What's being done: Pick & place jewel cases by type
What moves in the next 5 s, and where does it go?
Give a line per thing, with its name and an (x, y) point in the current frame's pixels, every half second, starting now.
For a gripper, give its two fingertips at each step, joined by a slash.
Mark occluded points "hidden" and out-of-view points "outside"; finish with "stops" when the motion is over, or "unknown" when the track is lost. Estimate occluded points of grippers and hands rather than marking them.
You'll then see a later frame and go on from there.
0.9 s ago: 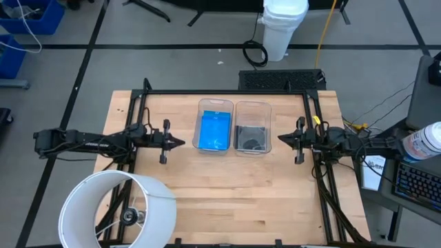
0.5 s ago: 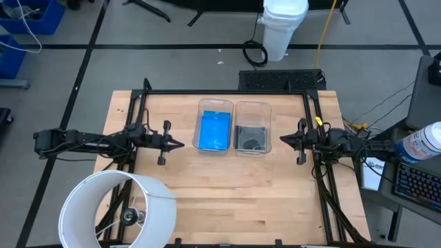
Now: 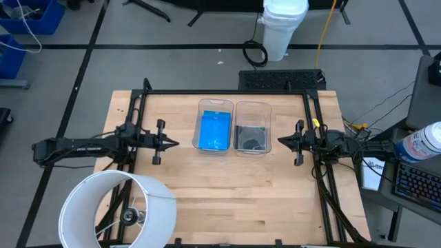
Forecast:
robot's left gripper: (181, 144)/(181, 144) (176, 146)/(176, 146) (175, 150)/(175, 150) (174, 155)/(174, 157) stops

